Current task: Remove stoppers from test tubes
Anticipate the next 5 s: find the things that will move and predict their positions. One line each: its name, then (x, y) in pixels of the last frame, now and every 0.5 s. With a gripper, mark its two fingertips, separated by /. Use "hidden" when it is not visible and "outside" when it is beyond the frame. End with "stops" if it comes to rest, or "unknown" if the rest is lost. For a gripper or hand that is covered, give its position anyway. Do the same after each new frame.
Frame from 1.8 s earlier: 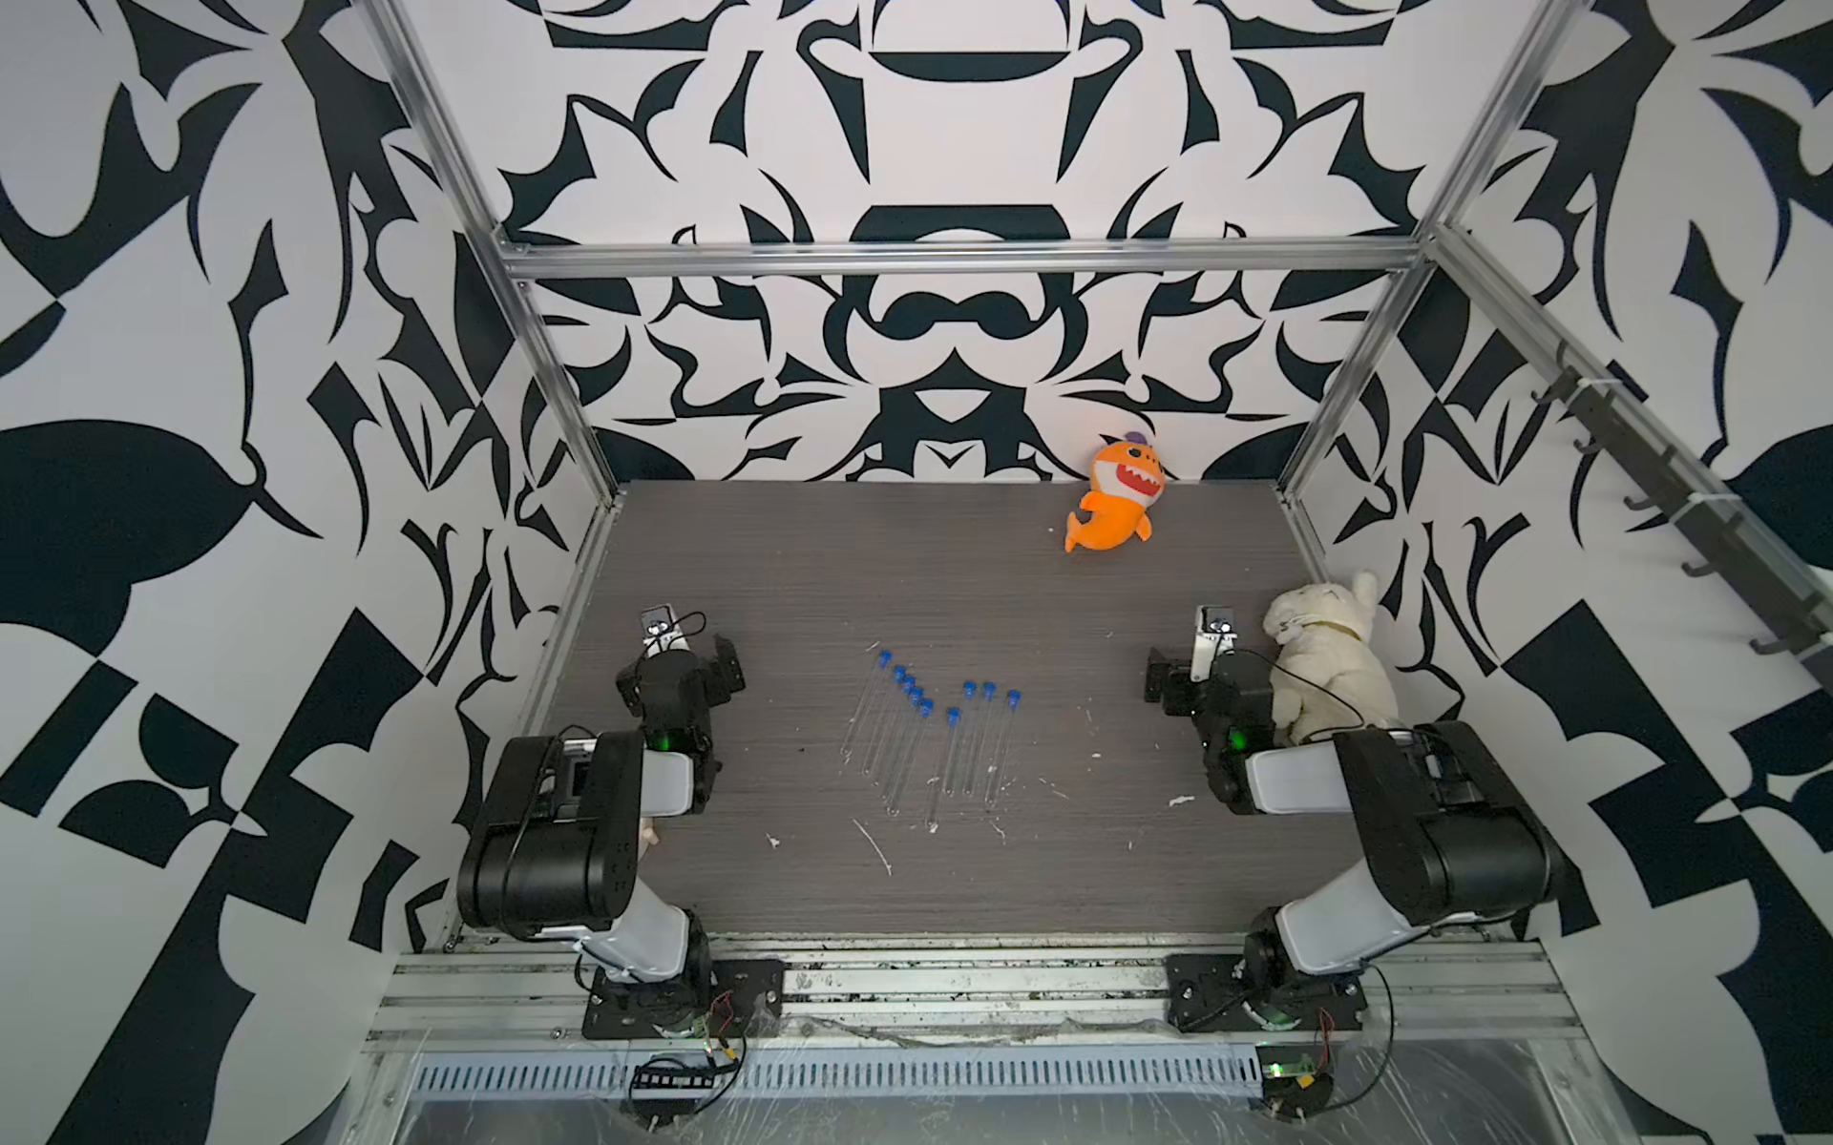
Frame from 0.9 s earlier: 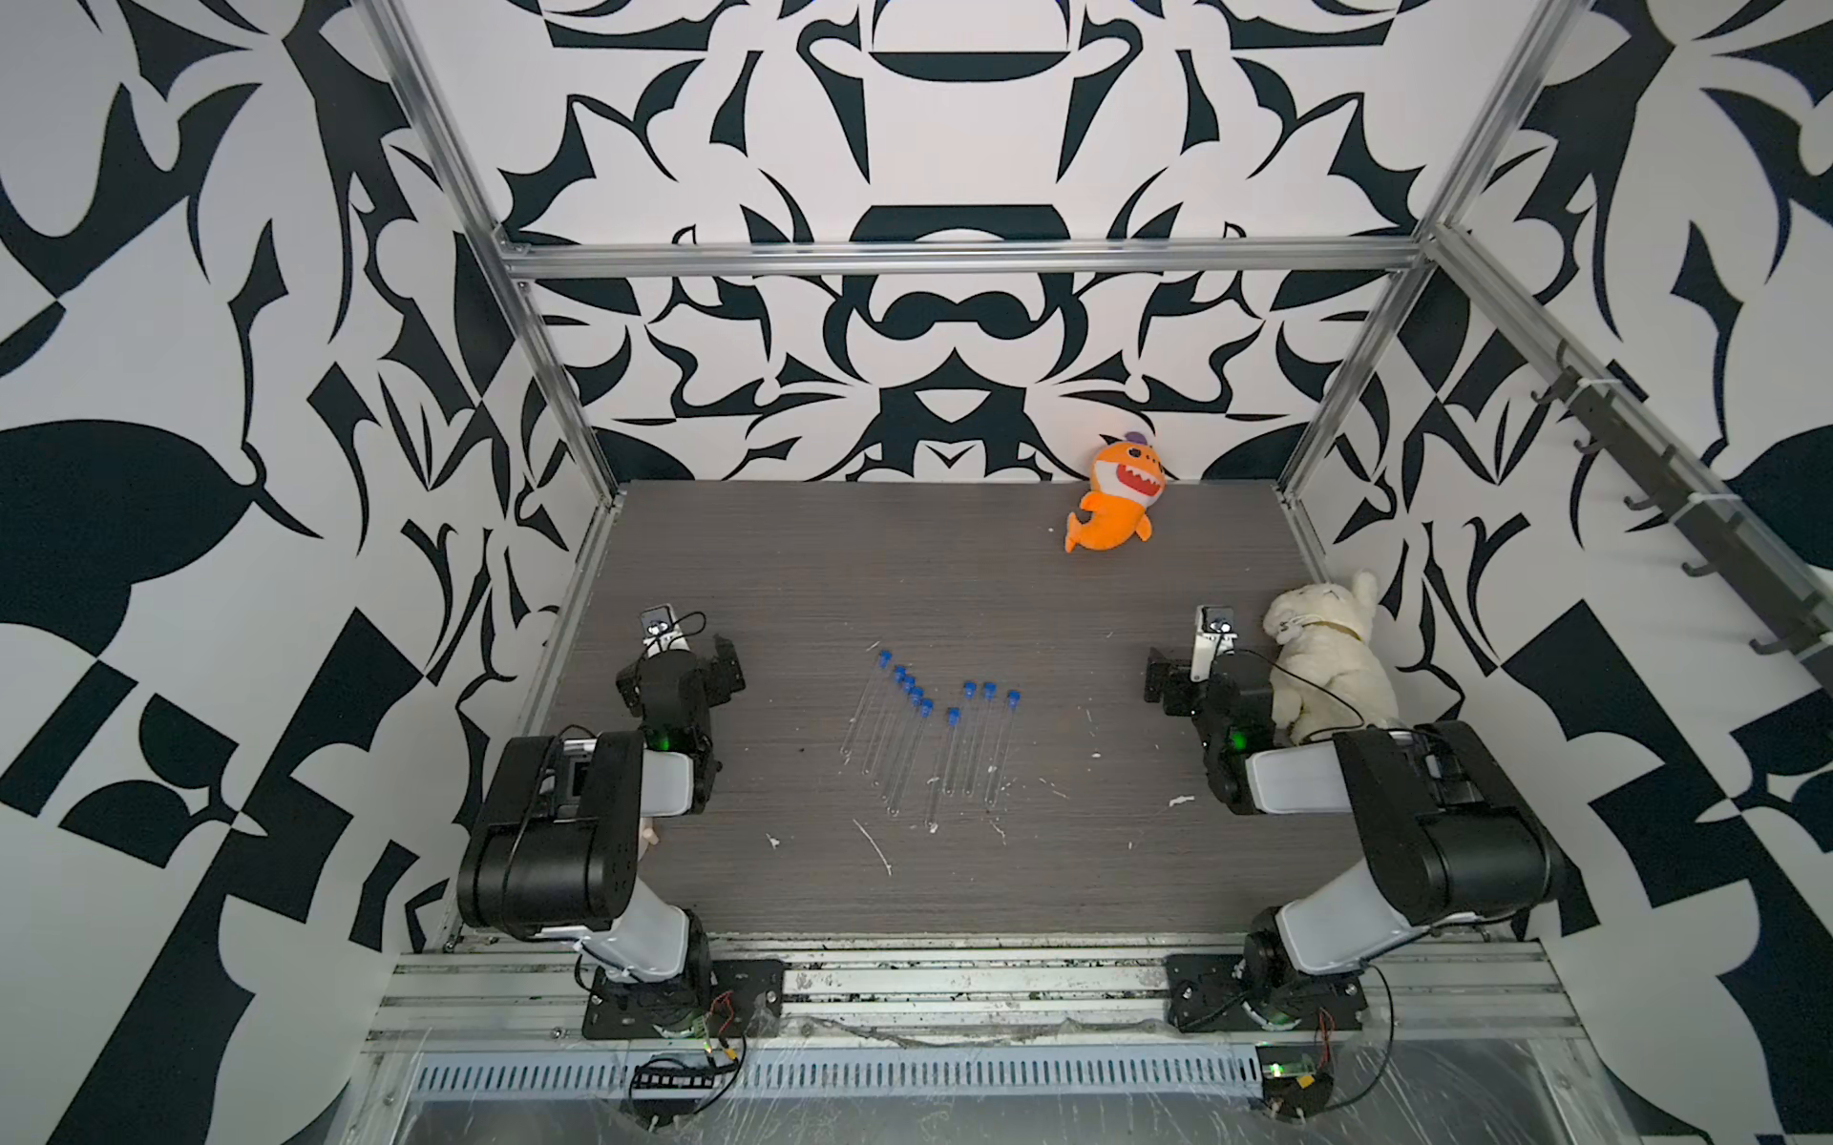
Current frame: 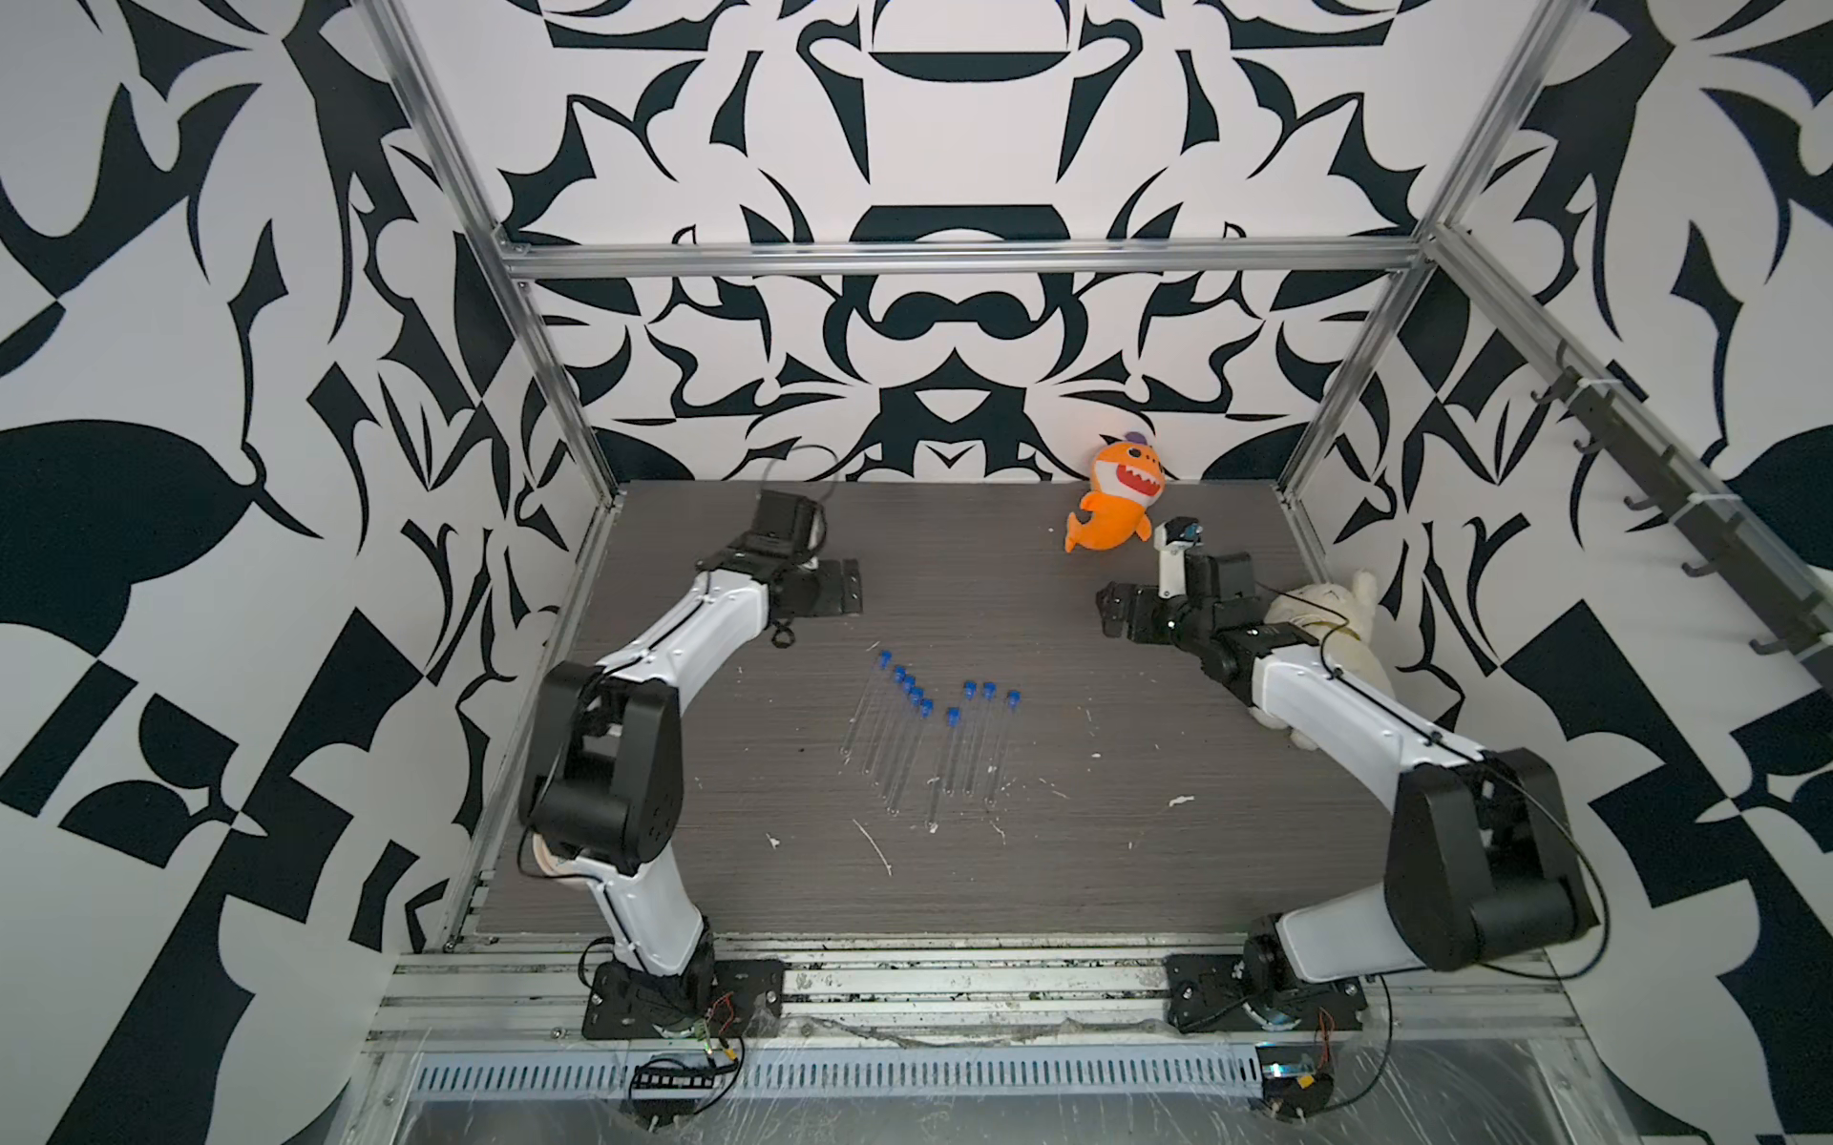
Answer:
clear test tube: (865, 704) (865, 704) (865, 704) (865, 704) (864, 707) (862, 710) (883, 673) (926, 657) (973, 663) (983, 670) (987, 673)
blue stopper: (885, 656) hidden hidden hidden hidden hidden hidden (953, 599) (1000, 608) (1009, 614) (1013, 615)
left gripper: (836, 613)/(862, 610) (862, 684)/(891, 684) (860, 694)/(886, 696) (858, 701)/(885, 702) (858, 706)/(880, 707) (856, 707)/(871, 710) (877, 672)/(889, 674) (919, 659)/(930, 662) (963, 671)/(974, 674) (971, 679)/(983, 682) (976, 681)/(987, 684)
right gripper: (1100, 593)/(1105, 630) (1022, 604)/(1034, 633) (1013, 602)/(1027, 630) (1037, 593)/(1051, 621) (1059, 588)/(1074, 617) (1066, 590)/(1080, 618) (1064, 605)/(1084, 635) (1047, 614)/(1069, 645) (1013, 613)/(1036, 645) (1008, 611)/(1021, 632) (1010, 610)/(1015, 623)

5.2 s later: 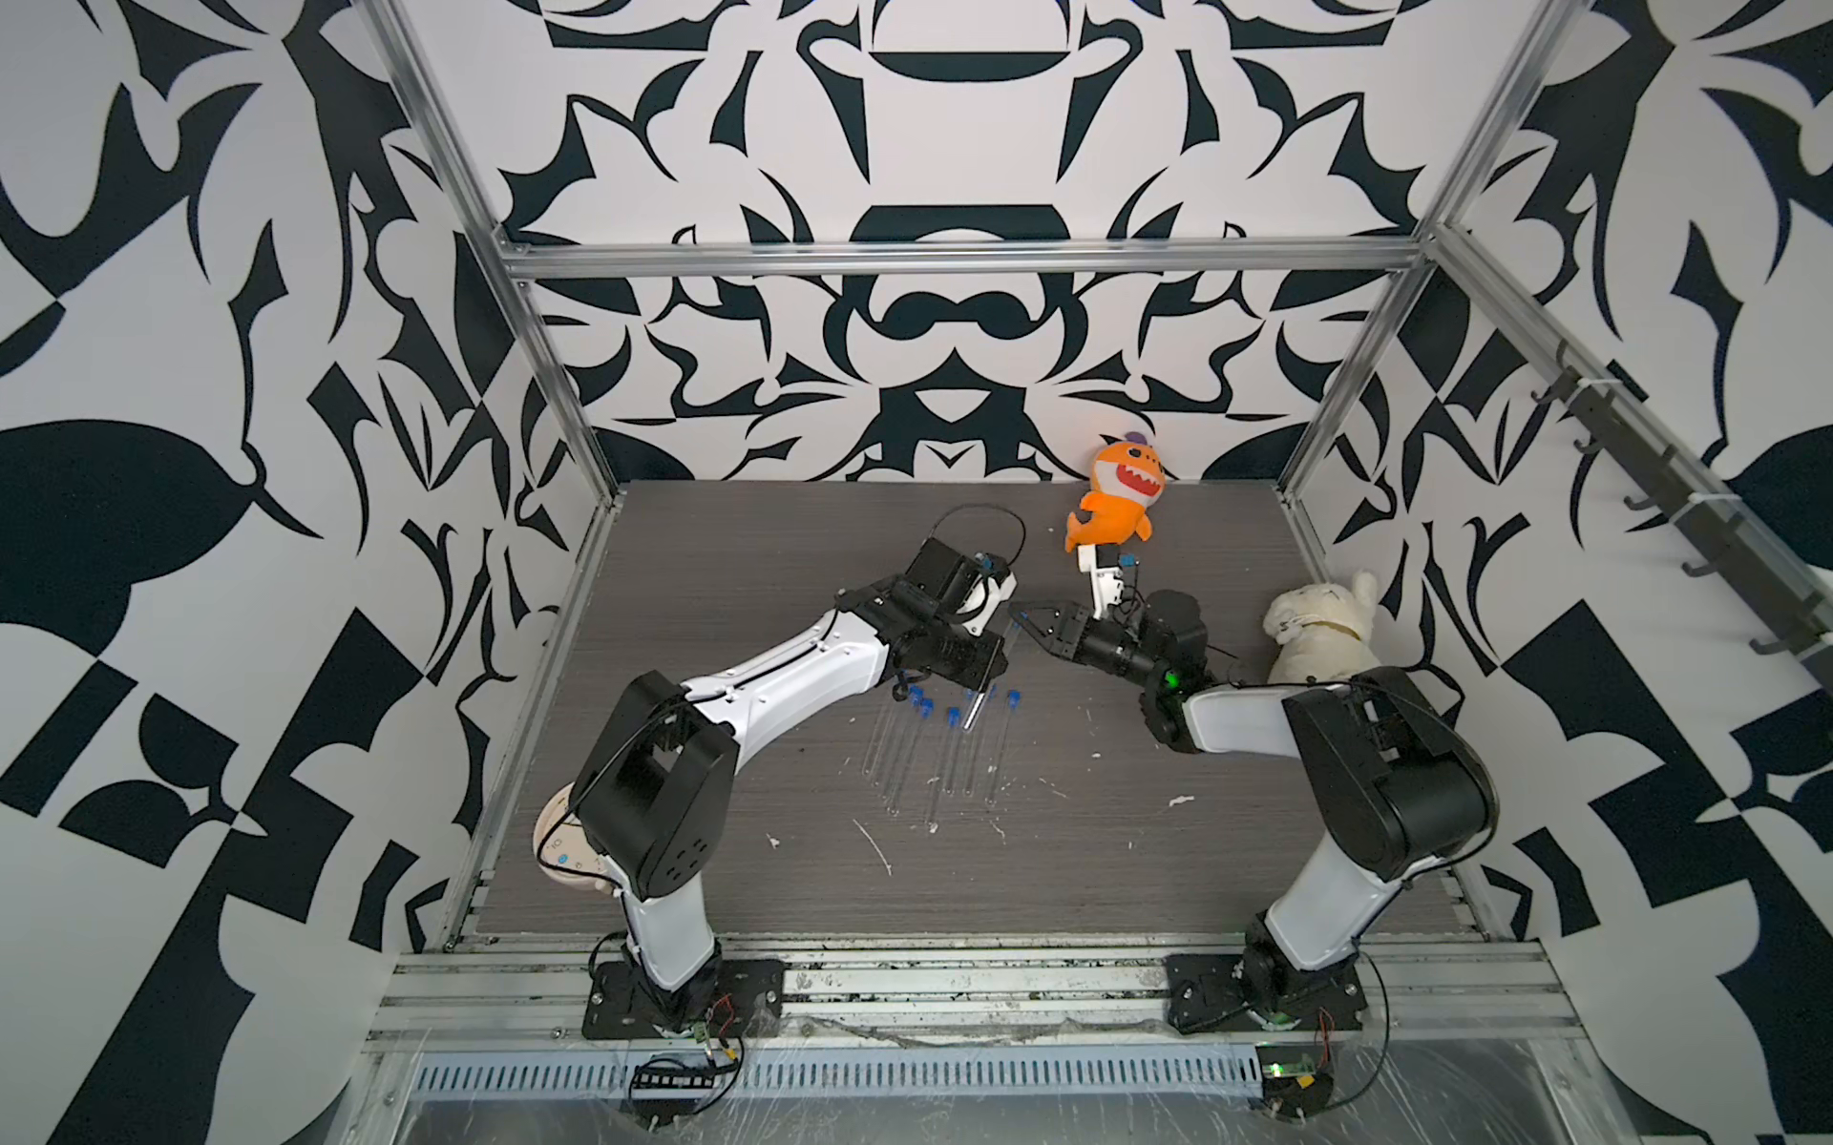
clear test tube: (988, 673) (985, 673) (983, 671) (980, 670) (950, 686) (879, 673) (840, 685) stops
blue stopper: (1014, 615) (1011, 615) (1011, 612) (1013, 602) (1052, 575) (1081, 640) (1088, 684) (1089, 682) (1095, 692) (1093, 710) (1080, 727)
left gripper: (977, 681)/(988, 684) (974, 684)/(985, 687) (970, 684)/(982, 687) (966, 684)/(977, 687) (942, 692)/(953, 695) (874, 669)/(885, 671) (836, 677)/(849, 680) (836, 684)/(855, 687) (840, 681)/(869, 687) (865, 686)/(894, 691) (874, 707)/(902, 713)
right gripper: (1011, 610)/(1014, 621) (1008, 610)/(1011, 621) (1008, 606)/(1011, 618) (1013, 597)/(1013, 608) (1052, 569)/(1049, 581) (1081, 634)/(1079, 646) (1088, 678)/(1086, 690) (1087, 672)/(1091, 690) (1093, 664)/(1105, 690) (1057, 650)/(1076, 682) (1014, 661)/(1040, 693)

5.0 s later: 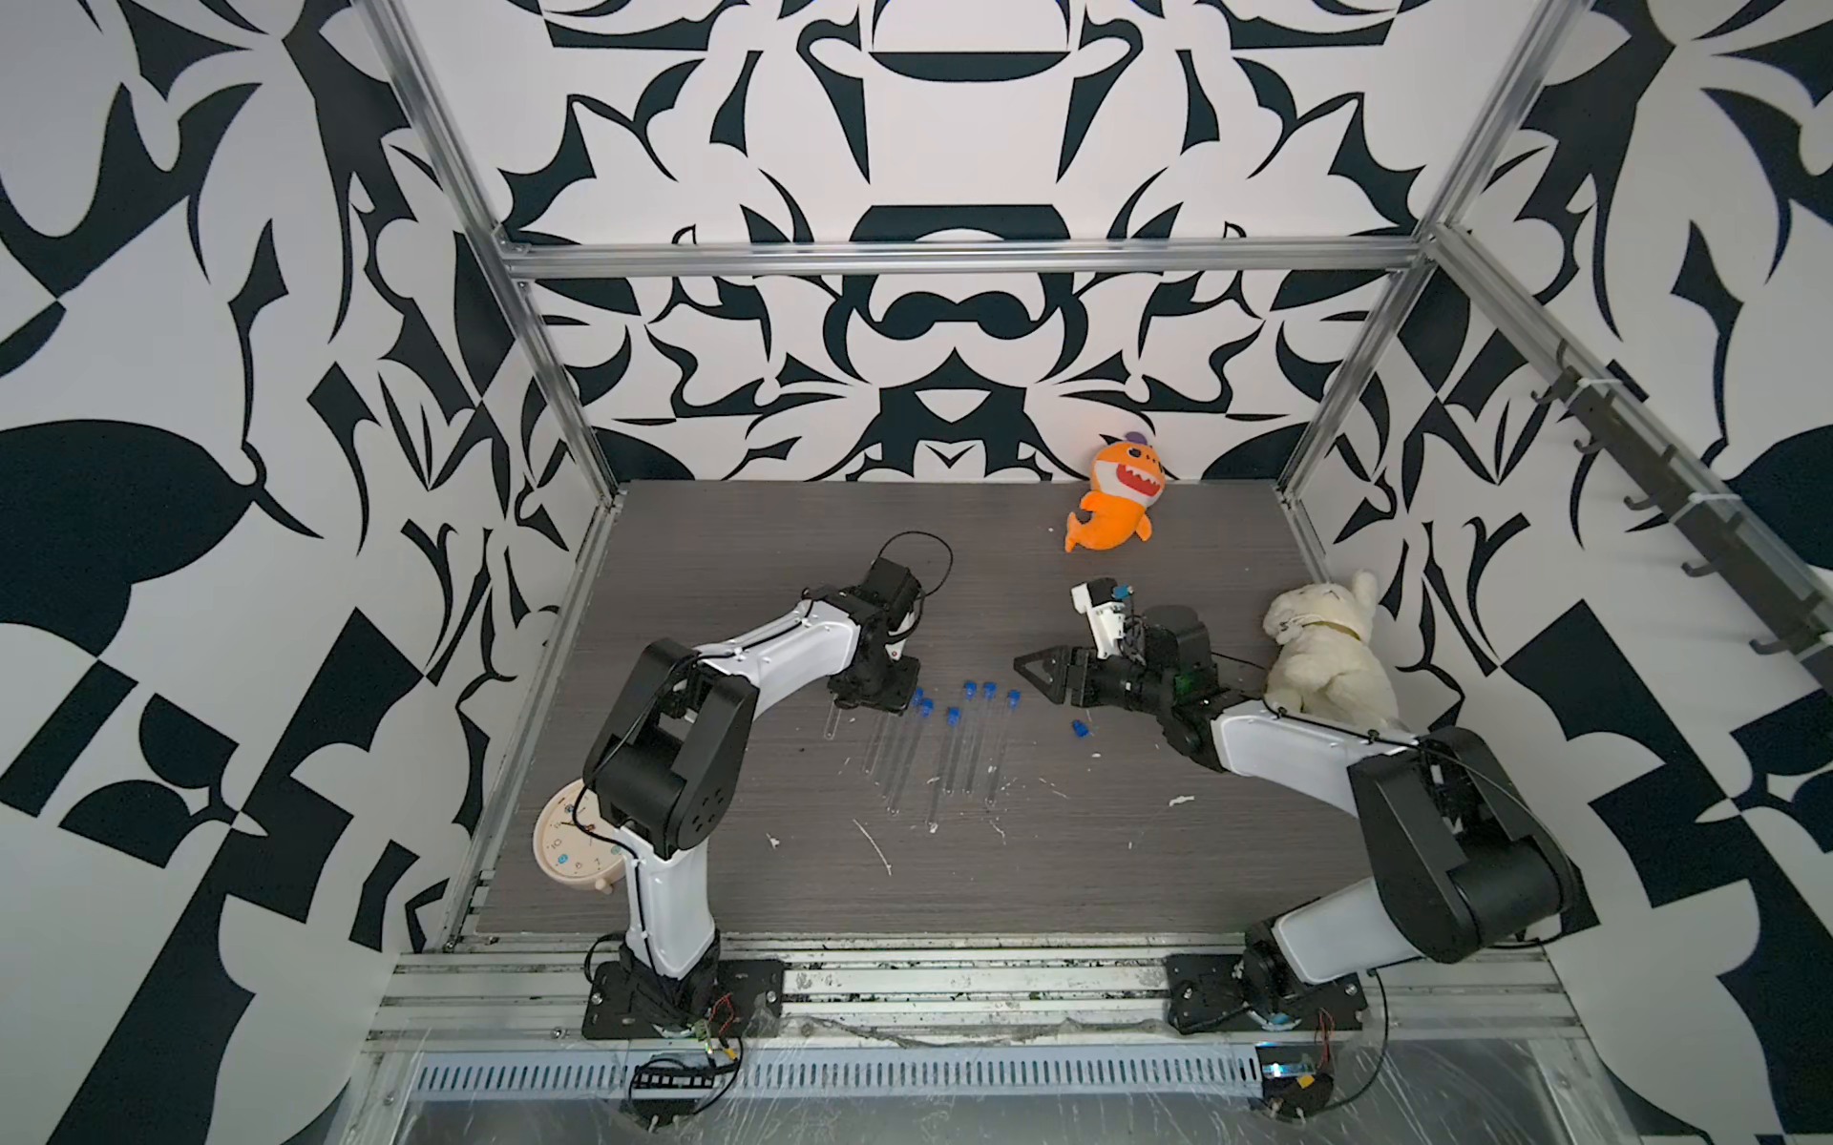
blue stopper: (1080, 727) (1050, 730) (1032, 723) stops
clear test tube: (882, 721) (881, 721) (879, 721) (876, 721) (876, 718) (902, 687) (954, 693) stops
blue stopper: hidden hidden hidden hidden hidden (928, 630) (982, 635) stops
left gripper: (874, 707)/(902, 713) (872, 714)/(894, 718) (874, 716)/(887, 718) (874, 715)/(885, 718) (874, 713)/(885, 716) (897, 687)/(908, 690) (945, 696)/(957, 698) stops
right gripper: (1014, 661)/(1040, 693) (1007, 661)/(1034, 693) (1006, 661)/(1034, 692) (1009, 658)/(1034, 690) (1011, 658)/(1034, 690) (994, 653)/(1020, 684) (980, 647)/(1005, 676) (977, 635)/(984, 654) stops

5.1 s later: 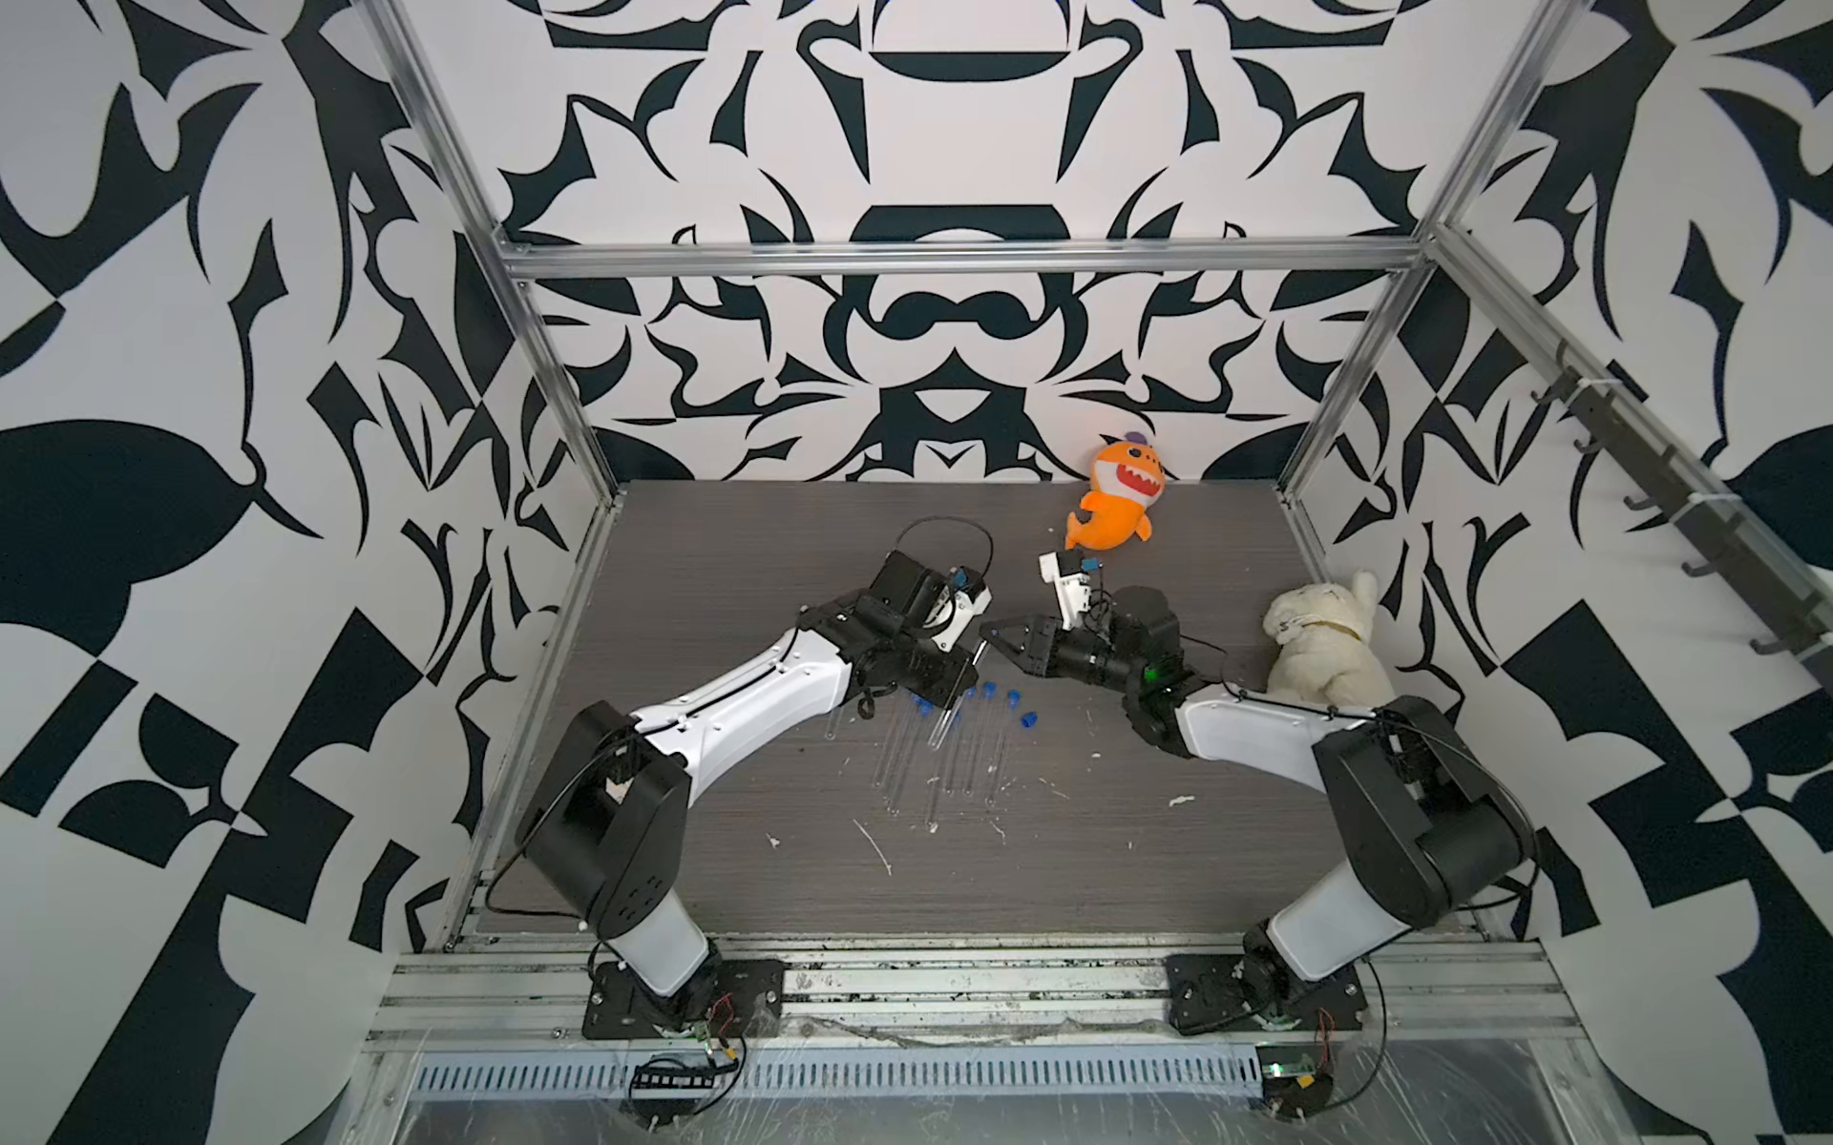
clear test tube: (954, 693) (954, 692) (953, 695) (923, 707) (869, 703) stops
blue stopper: (985, 633) (986, 627) (993, 617) (1027, 631) (1072, 696) (1065, 708) (1056, 711) stops
left gripper: (945, 698)/(957, 701) (945, 698)/(957, 701) (942, 700)/(954, 703) (917, 706)/(928, 709) (869, 689)/(880, 692) (858, 689)/(872, 692) (856, 693)/(876, 696) (856, 693)/(884, 698) (870, 690)/(898, 696) (879, 711)/(907, 717) (882, 717)/(911, 723)
right gripper: (982, 627)/(985, 638) (983, 622)/(986, 633) (991, 612)/(993, 623) (1027, 625)/(1025, 636) (1072, 690)/(1072, 701) (1066, 700)/(1069, 715) (1065, 695)/(1075, 717) (1073, 685)/(1085, 713) (1050, 671)/(1069, 702) (1019, 686)/(1044, 717) (1015, 684)/(1041, 715)

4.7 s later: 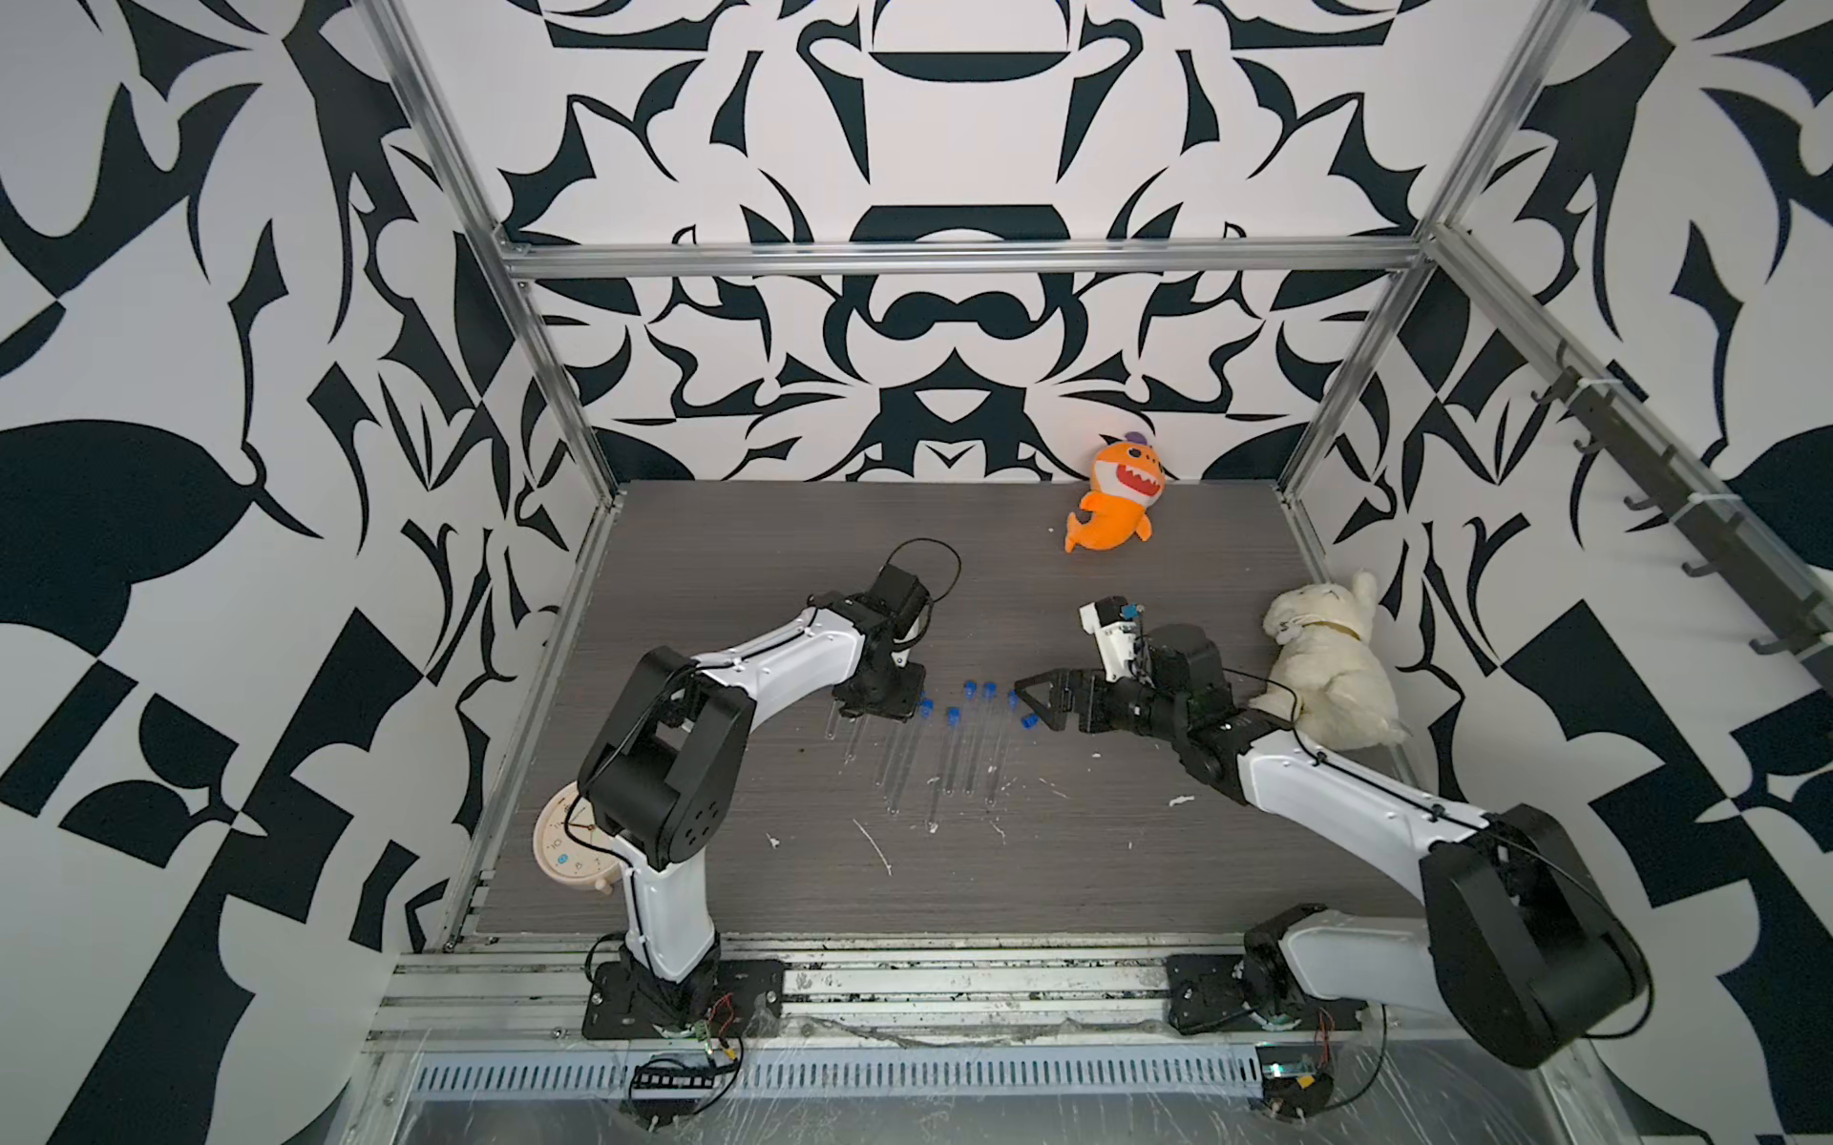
clear test tube: (891, 736) (891, 736) (891, 736) (888, 736) (891, 727) (945, 713) (971, 721) stops
left gripper: (882, 716)/(911, 721) (882, 718)/(911, 724) (885, 721)/(905, 727) (888, 721)/(899, 724) (888, 716)/(899, 718) (939, 710)/(951, 713) (965, 718)/(977, 721) (963, 721)/(974, 724) stops
right gripper: (1014, 687)/(1040, 718) (1017, 681)/(1042, 713) (1020, 678)/(1045, 710) (1025, 676)/(1048, 710) (1020, 687)/(1045, 718) (1003, 681)/(1031, 716) (997, 673)/(1022, 704) (993, 664)/(1017, 694) (989, 654)/(1012, 683) stops

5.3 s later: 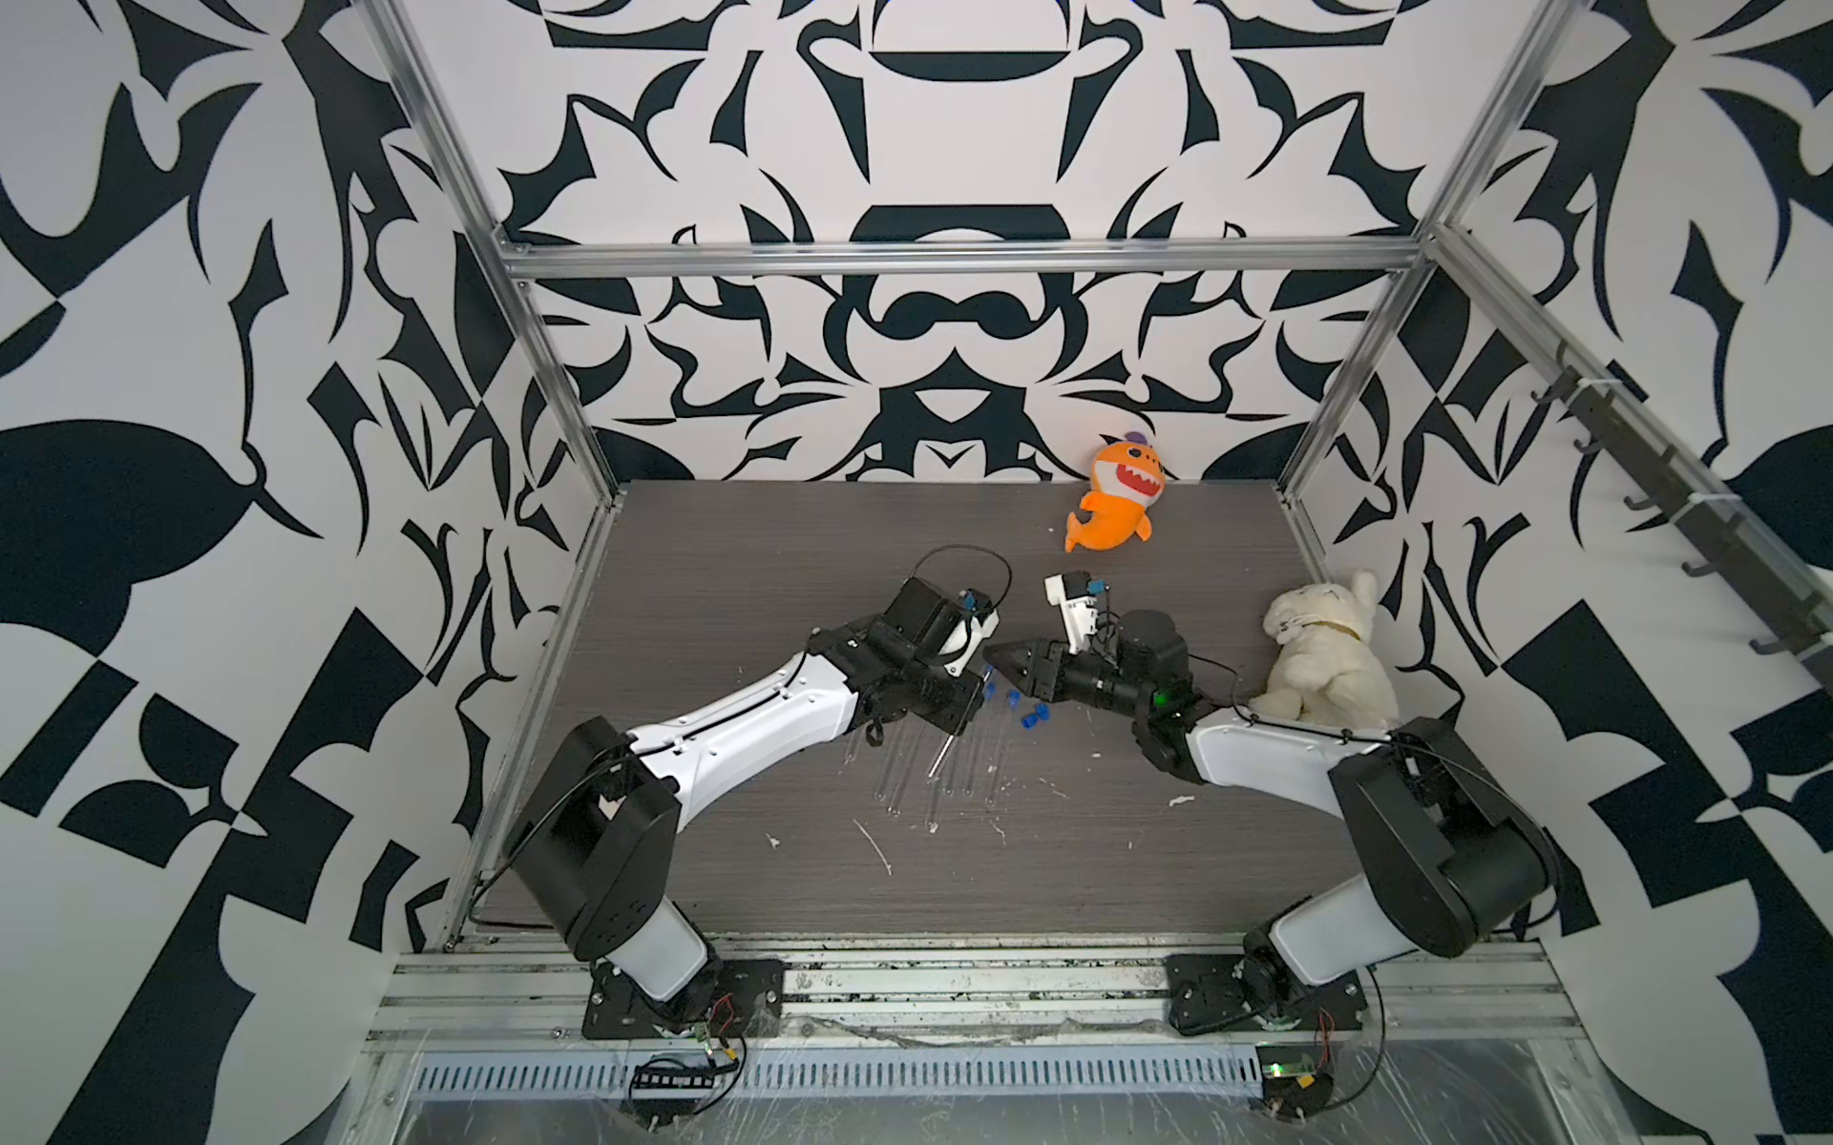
clear test tube: (957, 727) (955, 727) (954, 726) (955, 717) (950, 721) (922, 719) (885, 708) stops
blue stopper: (988, 670) (986, 670) (985, 668) (990, 657) (1004, 637) (1035, 659) (1071, 710) stops
left gripper: (951, 727)/(962, 730) (949, 727)/(960, 730) (948, 726)/(959, 729) (948, 721)/(959, 724) (941, 727)/(953, 730) (916, 718)/(928, 721) (885, 696)/(896, 699) (879, 702)/(891, 705) (876, 707)/(894, 713) (874, 707)/(900, 715) (879, 698)/(908, 704)
right gripper: (982, 653)/(1000, 678) (982, 659)/(991, 678) (982, 662)/(985, 673) (987, 652)/(990, 663) (1003, 631)/(1002, 643) (1035, 654)/(1033, 665) (1071, 705)/(1071, 716) (1071, 710)/(1071, 722) (1066, 706)/(1072, 724) (1078, 688)/(1088, 714) (1080, 681)/(1097, 713)

